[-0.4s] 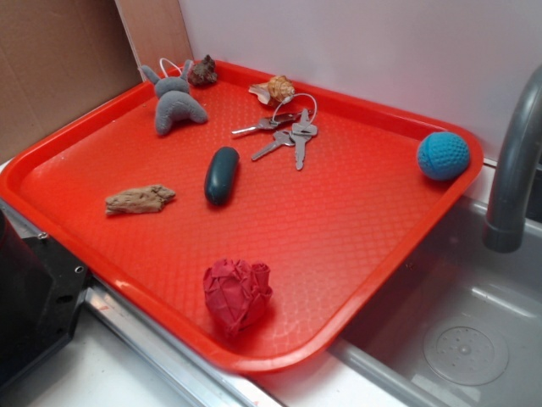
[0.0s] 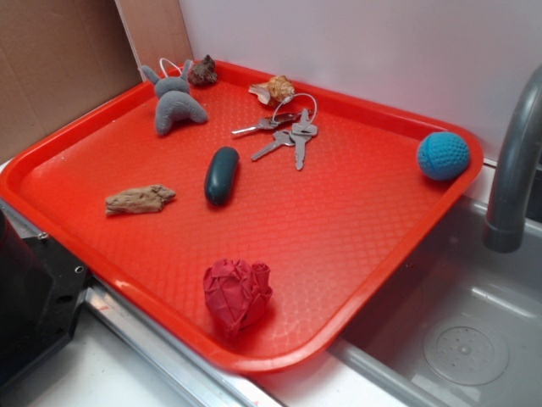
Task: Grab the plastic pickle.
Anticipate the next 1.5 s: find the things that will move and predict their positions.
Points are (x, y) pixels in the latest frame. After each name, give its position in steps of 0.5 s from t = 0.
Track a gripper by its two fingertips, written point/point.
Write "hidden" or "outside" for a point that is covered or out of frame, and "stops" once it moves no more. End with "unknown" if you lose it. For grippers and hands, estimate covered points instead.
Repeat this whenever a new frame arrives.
robot's right gripper: outside (109, 80)/(173, 85) (180, 158)/(239, 155) (209, 190)/(266, 191)

